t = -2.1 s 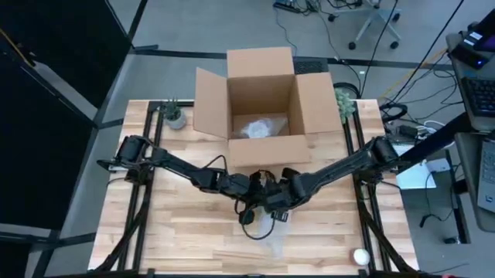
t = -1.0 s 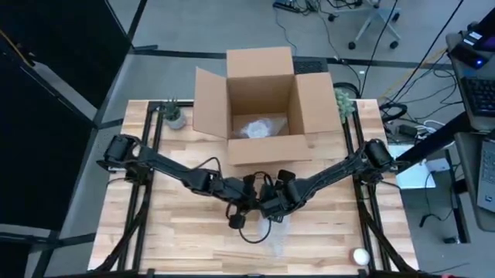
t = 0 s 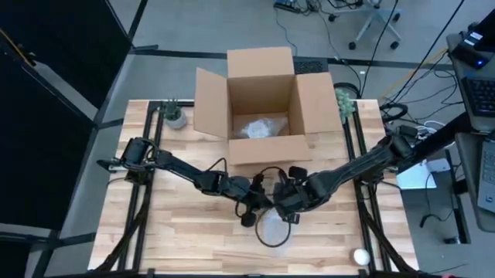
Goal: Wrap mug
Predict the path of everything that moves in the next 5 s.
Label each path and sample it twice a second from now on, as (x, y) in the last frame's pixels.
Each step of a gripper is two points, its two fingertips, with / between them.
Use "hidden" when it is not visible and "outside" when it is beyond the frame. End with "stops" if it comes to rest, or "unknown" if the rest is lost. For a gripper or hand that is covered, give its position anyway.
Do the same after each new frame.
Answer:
clear bubble wrap: (277, 222) (277, 222) (277, 222) (278, 222) (281, 222) (284, 222) (288, 222) (291, 221) (293, 219) (297, 217) (299, 213)
white mug: (275, 215) (276, 215) (276, 215) hidden hidden hidden hidden (288, 212) hidden hidden hidden
right gripper: (272, 205)/(271, 193) (273, 216)/(272, 201) (271, 223)/(270, 208) (269, 224)/(267, 215) (270, 223)/(269, 216) (276, 220)/(275, 211) (282, 217)/(281, 205) (282, 219)/(281, 208) (274, 227)/(272, 221) (276, 214)/(275, 209) (279, 206)/(280, 202)

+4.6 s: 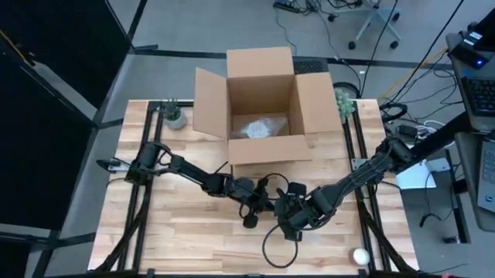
clear bubble wrap: (298, 217) (299, 212) (302, 205) (306, 198) (309, 195) (310, 198) (306, 205) (298, 202) (292, 200) stops
left gripper: (278, 211)/(278, 209) (277, 211)/(278, 209) (277, 212)/(278, 210) (277, 212)/(278, 210) (277, 212)/(278, 210) (276, 211)/(277, 209) (272, 210)/(273, 208) (270, 212)/(271, 210) (266, 211)/(268, 209) (268, 206)/(269, 204) (284, 210)/(285, 208)
right gripper: (276, 211)/(276, 206) (280, 204)/(281, 201) (287, 197)/(288, 194) (296, 190)/(298, 188) (305, 183)/(307, 181) (296, 189)/(299, 187) (283, 202)/(283, 200) (269, 201)/(268, 198) (266, 196)/(264, 192) (276, 191)/(274, 183) (291, 188)/(290, 173)

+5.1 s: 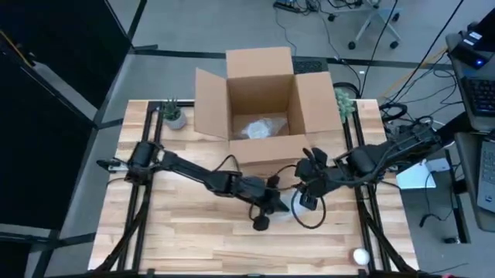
clear bubble wrap: (292, 200) (289, 199) (288, 201) (283, 205) (278, 209) (274, 210) (269, 212) (268, 212) (269, 213) (273, 211) (277, 209)
white mug: (295, 201) (292, 198) hidden hidden hidden hidden (267, 217) (265, 217) (267, 218) (271, 216) (276, 214)
left gripper: (288, 212)/(289, 209) (283, 214)/(286, 203) (281, 215)/(285, 203) (277, 214)/(281, 203) (269, 211)/(273, 200) stops
right gripper: (294, 188)/(294, 171) (292, 192)/(295, 175) (280, 196)/(285, 181) (275, 196)/(279, 186) (276, 192)/(279, 186) (275, 185)/(278, 181) (272, 181)/(275, 178) (270, 181)/(273, 178) (269, 183)/(273, 178) (274, 184)/(278, 174) (279, 186)/(284, 169)

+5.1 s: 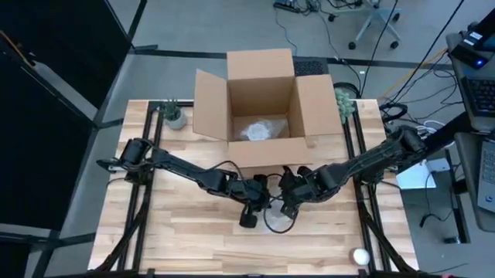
white mug: (277, 213) (280, 214) (282, 214) (284, 208) (285, 202) stops
left gripper: (268, 209)/(271, 201) (275, 207)/(277, 200) (282, 205)/(283, 200) (283, 204)/(284, 200) (284, 204)/(285, 201) (284, 204)/(285, 201) (286, 205)/(287, 202) (291, 207)/(291, 204) stops
right gripper: (280, 186)/(285, 168) (280, 188)/(285, 170) (281, 190)/(286, 171) (287, 192)/(293, 173) (295, 193)/(302, 172) (292, 198)/(298, 177) (288, 202)/(294, 181) stops

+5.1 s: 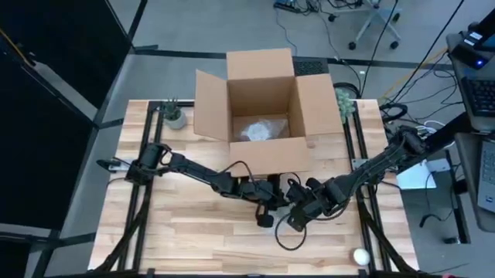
clear bubble wrap: (282, 206) (280, 207) (280, 212) (288, 238) (282, 208) (271, 164) (268, 141) (262, 123) (259, 123) (265, 122) (263, 122)
white mug: (285, 203) hidden hidden (289, 237) (284, 207) (274, 163) (269, 143) (263, 126) (258, 126) (264, 128) (263, 128)
left gripper: (290, 205)/(291, 203) (288, 206)/(289, 203) (285, 210)/(286, 205) (276, 222)/(278, 213) (274, 223)/(277, 213) (274, 220)/(277, 210) (273, 218)/(276, 208) (272, 217)/(275, 206) (272, 217)/(274, 206) (268, 217)/(271, 205) (256, 210)/(259, 200)
right gripper: (285, 199)/(290, 181) (281, 197)/(287, 179) (278, 200)/(284, 184) (284, 209)/(287, 196) (285, 192)/(286, 178) (281, 167)/(281, 150) (272, 143)/(271, 130) (262, 124)/(259, 114) (259, 120)/(257, 107) (281, 120)/(281, 105) (302, 135)/(305, 125)

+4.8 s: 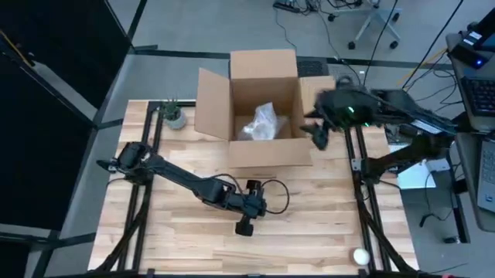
left gripper: (264, 215)/(267, 203) (244, 203)/(246, 196) (224, 191)/(225, 188) (205, 183)/(205, 181) (200, 182)/(200, 181) (202, 180)/(202, 179) (200, 174)/(200, 172) (197, 170)/(197, 168) stops
right gripper: (300, 127)/(303, 115) (306, 146)/(307, 139) (312, 162)/(312, 159) (317, 164)/(317, 162) (307, 166)/(307, 164) stops

